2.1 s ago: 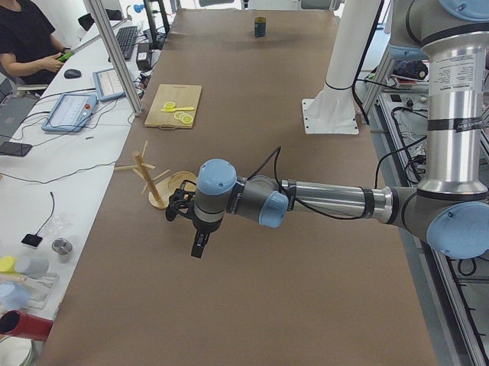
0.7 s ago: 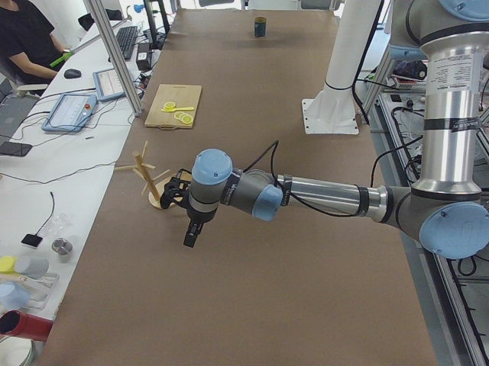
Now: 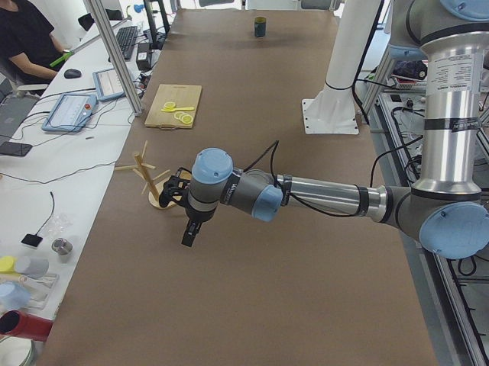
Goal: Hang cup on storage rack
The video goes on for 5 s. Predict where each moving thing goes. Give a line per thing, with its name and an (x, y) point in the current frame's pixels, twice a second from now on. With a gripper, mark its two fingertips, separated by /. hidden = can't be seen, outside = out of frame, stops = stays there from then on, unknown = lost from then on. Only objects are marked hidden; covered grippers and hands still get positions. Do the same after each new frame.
robot's left gripper: (189, 242)/(200, 217) (192, 245)/(202, 219) stops
robot's right gripper: (243, 6)/(244, 1) (244, 6)/(244, 2) (247, 7)/(248, 3) (254, 7)/(256, 3) (261, 7)/(265, 3) (255, 8)/(260, 3) (256, 10)/(260, 6) (256, 16)/(260, 11) (258, 19)/(261, 14) (259, 21)/(262, 17) (259, 23)/(260, 21)

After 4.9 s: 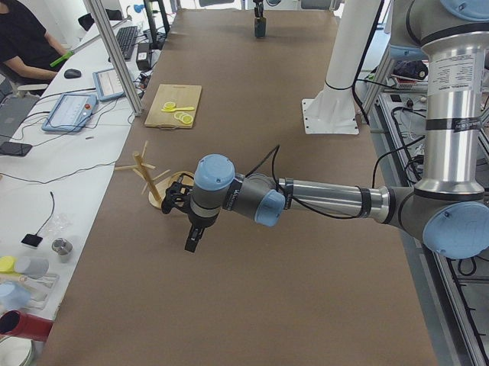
dark teal cup: (260, 27) (250, 23) (240, 19) (230, 36) (220, 62) (223, 92) (226, 100) (229, 104) (232, 108) stops
robot's left gripper: (192, 247)/(202, 222) (192, 248)/(202, 223) (193, 249)/(203, 223) (194, 249)/(204, 224) (193, 249)/(203, 224) (195, 252)/(205, 226) (196, 255)/(205, 229) stops
robot's right gripper: (258, 23)/(261, 19) (258, 23)/(258, 23) (244, 15)/(244, 14) (220, 23)/(220, 23) (216, 57)/(216, 56) (218, 88)/(218, 88) (219, 96)/(219, 95) (224, 98)/(224, 97) (227, 100)/(226, 100) (230, 105)/(227, 102) (228, 101)/(219, 93)

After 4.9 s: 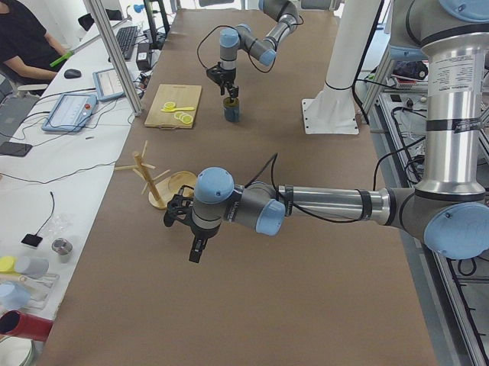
robot's left gripper: (196, 257)/(205, 231) (195, 255)/(205, 229) (196, 233)/(208, 208) (216, 188)/(224, 165) (229, 157)/(238, 135) (228, 139)/(237, 119) (220, 128)/(231, 112) (219, 124)/(233, 112) (221, 123)/(236, 113) (230, 120)/(244, 111) (237, 119)/(251, 111)
robot's right gripper: (229, 104)/(221, 97) (222, 93)/(213, 84) (213, 77)/(205, 70) (211, 71)/(205, 63) (214, 68)/(208, 61) (216, 65)/(211, 59) (212, 57)/(208, 51) (210, 50)/(206, 43) (209, 50)/(206, 43) (208, 46)/(205, 39) (208, 45)/(206, 38)

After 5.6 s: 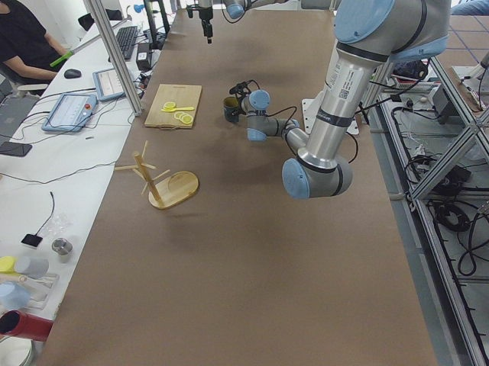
dark teal cup: (231, 109) (231, 109) (231, 109) (231, 109) (230, 108) (225, 105) (214, 96) (202, 88) (199, 95) (200, 108) (195, 112)
robot's left gripper: (231, 115)/(245, 106) (227, 118)/(240, 110) (228, 120)/(240, 113) (233, 118)/(241, 113) (236, 118)/(241, 114) (235, 116)/(238, 114) (227, 108)/(230, 105) (213, 96)/(215, 93) (211, 108)/(214, 104) (215, 119)/(217, 115) (212, 119)/(213, 115)

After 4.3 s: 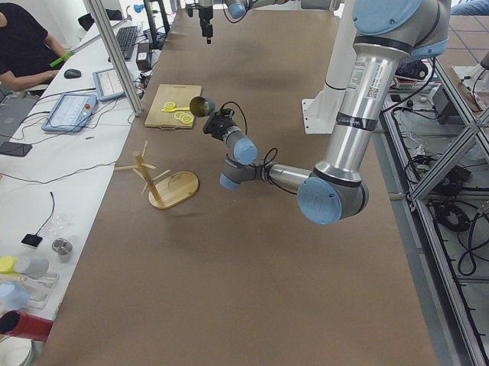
dark teal cup: (202, 107) (197, 110) (193, 114) (188, 117) (180, 121) (173, 125) (166, 128) (159, 129) (152, 130) (149, 133) (151, 136)
robot's left gripper: (214, 116)/(217, 112) (214, 118)/(216, 114) (207, 121)/(208, 116) (203, 122)/(204, 118) (199, 123)/(200, 119) (191, 124)/(191, 120) (181, 127)/(180, 123) (169, 125)/(167, 122) (163, 125)/(161, 122) (164, 128)/(161, 125) (165, 132)/(162, 129)
robot's right gripper: (208, 45)/(203, 38) (208, 44)/(203, 37) (209, 26)/(207, 19) (214, 7)/outside (222, 2)/outside (226, 1)/outside outside stops

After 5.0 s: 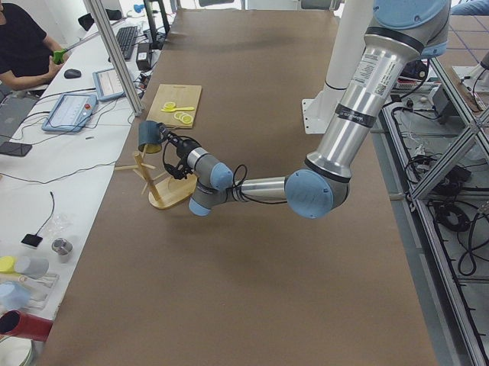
dark teal cup: (151, 136) (151, 141) (152, 145) (151, 148) stops
robot's left gripper: (165, 132)/(162, 129) (167, 138)/(164, 136) (167, 140)/(164, 138) (167, 142)/(163, 140) (168, 144)/(160, 139) (171, 149)/(157, 140) (181, 147)/(167, 140) (186, 141)/(173, 128) (173, 142)/(169, 116) (155, 160)/(160, 126) (155, 201)/(161, 166)

